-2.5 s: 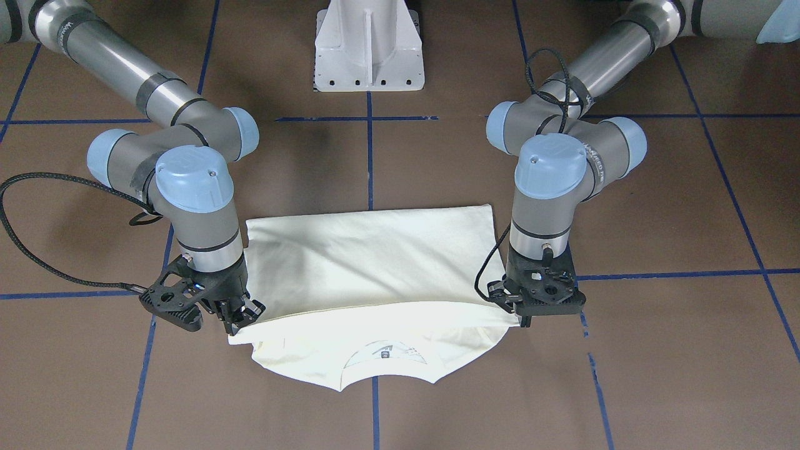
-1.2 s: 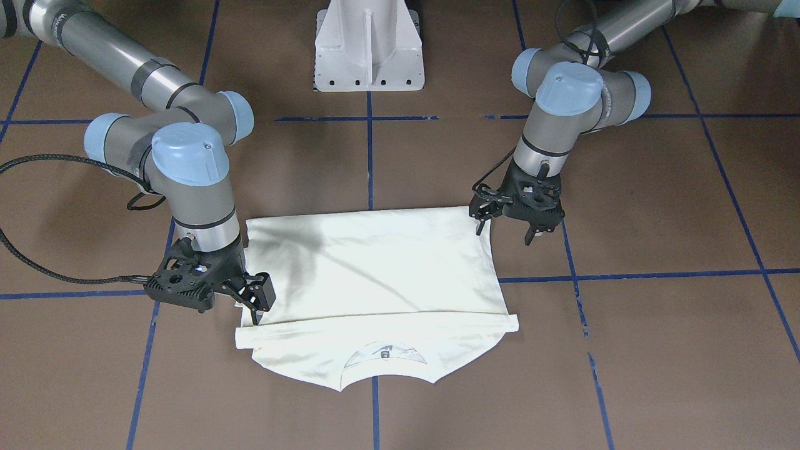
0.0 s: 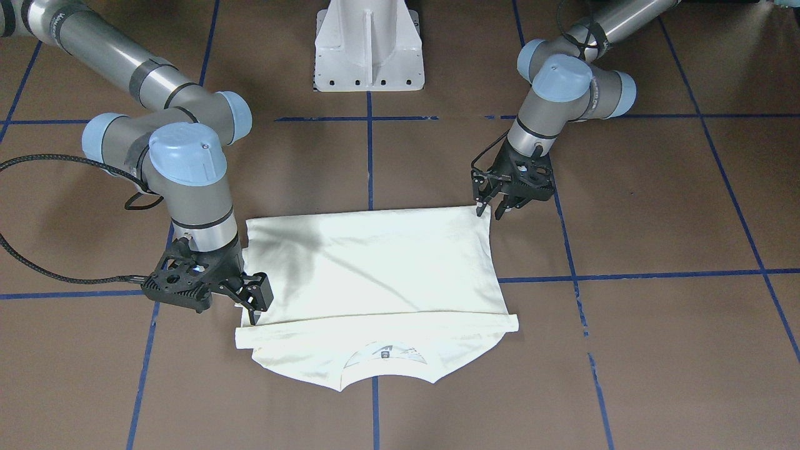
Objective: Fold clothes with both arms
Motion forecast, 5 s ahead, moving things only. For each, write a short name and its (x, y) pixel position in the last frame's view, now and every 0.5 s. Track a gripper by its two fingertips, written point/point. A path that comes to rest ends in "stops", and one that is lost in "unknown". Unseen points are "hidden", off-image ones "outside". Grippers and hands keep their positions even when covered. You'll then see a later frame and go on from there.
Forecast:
white T-shirt: (375, 290) (383, 290) (391, 290) (398, 290) (421, 307) (444, 325) (456, 334) stops
robot's left gripper: (495, 218)/(478, 214) (488, 213)/(472, 210) (480, 212)/(479, 211) (517, 229)/(516, 229) (583, 323)/(582, 323) (596, 403)/(594, 403) (629, 392)/(581, 383) (636, 372)/(579, 358) stops
robot's right gripper: (254, 321)/(205, 310) (253, 321)/(204, 310) (253, 321)/(204, 310) (254, 321)/(205, 310) (256, 320)/(207, 309) (263, 313)/(214, 302) (305, 308)/(263, 294) (359, 311)/(329, 301) (369, 318)/(344, 311) (363, 318)/(339, 311) (362, 317)/(340, 312)

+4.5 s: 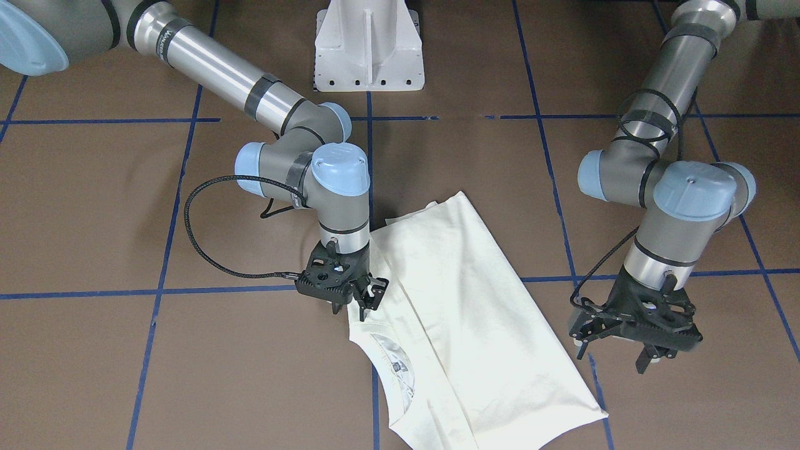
white T-shirt: (456, 334) (456, 334) (456, 334) (456, 334) (445, 327) (424, 316) (387, 296) (354, 278) stops
robot's left gripper: (635, 370)/(579, 357) (636, 369)/(580, 356) (635, 369)/(579, 356) (634, 369)/(578, 355) (633, 369)/(577, 355) (624, 366)/(568, 352) (610, 358)/(556, 342) stops
robot's right gripper: (363, 318)/(339, 311) (362, 317)/(341, 312) (359, 315)/(348, 312) (355, 313)/(352, 312) (355, 304)/(355, 304) (325, 254)/(325, 254) (278, 212)/(278, 212) (278, 204)/(268, 203) (319, 167)/(276, 173) (337, 155)/(293, 164) (319, 150)/(280, 157)

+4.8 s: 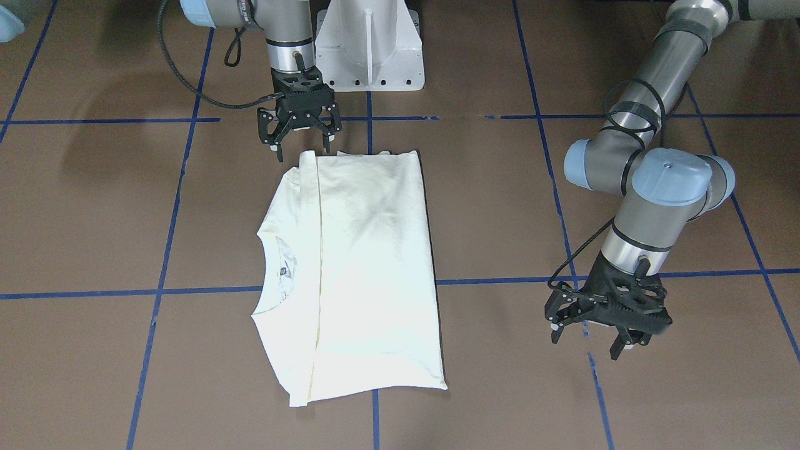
robot's left gripper: (609, 356)/(555, 341) (609, 356)/(555, 341) (609, 356)/(555, 340) (610, 355)/(556, 340) (610, 355)/(557, 340) (610, 355)/(557, 340) (610, 355)/(556, 340) (610, 355)/(556, 340) (609, 355)/(556, 340) (577, 338)/(527, 323) (492, 257)/(450, 243)
robot's right gripper: (325, 153)/(283, 161) (318, 145)/(285, 151) (315, 150)/(289, 156) (315, 153)/(293, 158) (313, 155)/(303, 158) (309, 158)/(308, 158) (299, 163)/(299, 163) (289, 157)/(288, 157) (292, 154)/(286, 153) (315, 155)/(276, 157) (308, 152)/(271, 158)

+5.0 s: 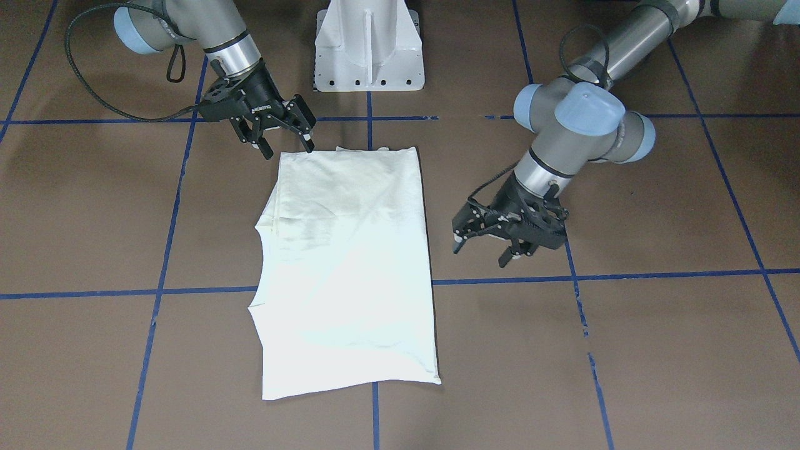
robot's left gripper: (498, 265)/(455, 251) (444, 169)/(409, 160) (424, 148)/(403, 146) (419, 149)/(398, 147) (418, 151)/(398, 150) (419, 154)/(399, 152) (417, 155)/(397, 154) (411, 156)/(400, 156) stops
robot's right gripper: (310, 152)/(273, 158) (294, 158)/(261, 161) (290, 163)/(257, 165) (288, 165)/(255, 167) (287, 167)/(255, 169) (287, 169)/(254, 170) (286, 170)/(253, 171) (286, 171)/(253, 172) (283, 175)/(250, 175) (274, 184)/(245, 177) (281, 183)/(255, 174)

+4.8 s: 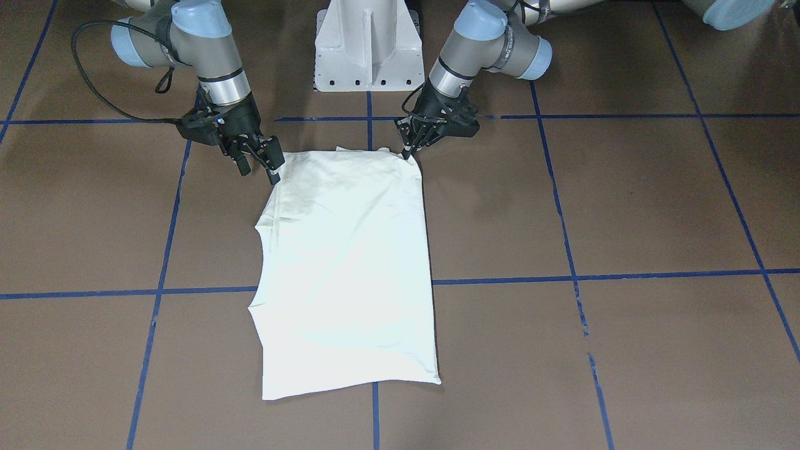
white T-shirt: (346, 271) (346, 271) (346, 271) (346, 271) (346, 271) (346, 271) (346, 271) (346, 271) (346, 271) (349, 234) (353, 196)
robot's left gripper: (405, 158)/(405, 158) (404, 157)/(403, 157) (403, 156)/(402, 156) (403, 156)/(402, 156) (403, 156)/(402, 156) (403, 156)/(402, 155) (403, 156)/(402, 156) (403, 155)/(402, 155) (402, 155)/(401, 155) (397, 131)/(397, 131) (412, 58)/(411, 58)
robot's right gripper: (276, 183)/(249, 175) (288, 179)/(262, 169) (288, 177)/(262, 167) (284, 187)/(256, 177) (291, 196)/(263, 187) (289, 199)/(262, 188) (291, 198)/(271, 190) (290, 197)/(275, 191) (284, 195)/(283, 194) (285, 178)/(284, 178) (283, 114)/(282, 113)

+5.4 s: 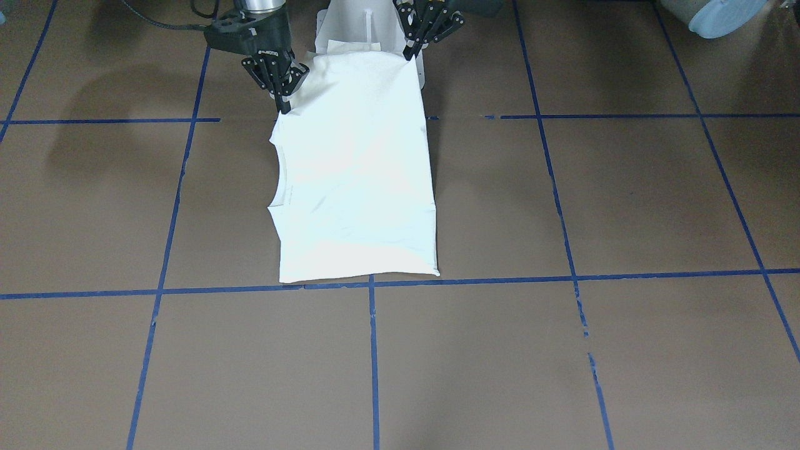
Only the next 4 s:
white T-shirt: (355, 169) (354, 191) (352, 212) (352, 229) (352, 239) stops
robot's left gripper: (409, 60)/(408, 60) (414, 116)/(413, 116) (416, 174)/(415, 174) (418, 215)/(417, 215) (428, 223)/(414, 223) (471, 224)/(421, 216) (477, 225)/(427, 216) stops
robot's right gripper: (286, 114)/(285, 114) (287, 149)/(287, 149) (280, 194)/(279, 193) (285, 242)/(285, 242) (298, 261)/(278, 254) (317, 232)/(270, 225) (349, 194)/(303, 191) (352, 202)/(308, 199) (353, 216)/(309, 212)

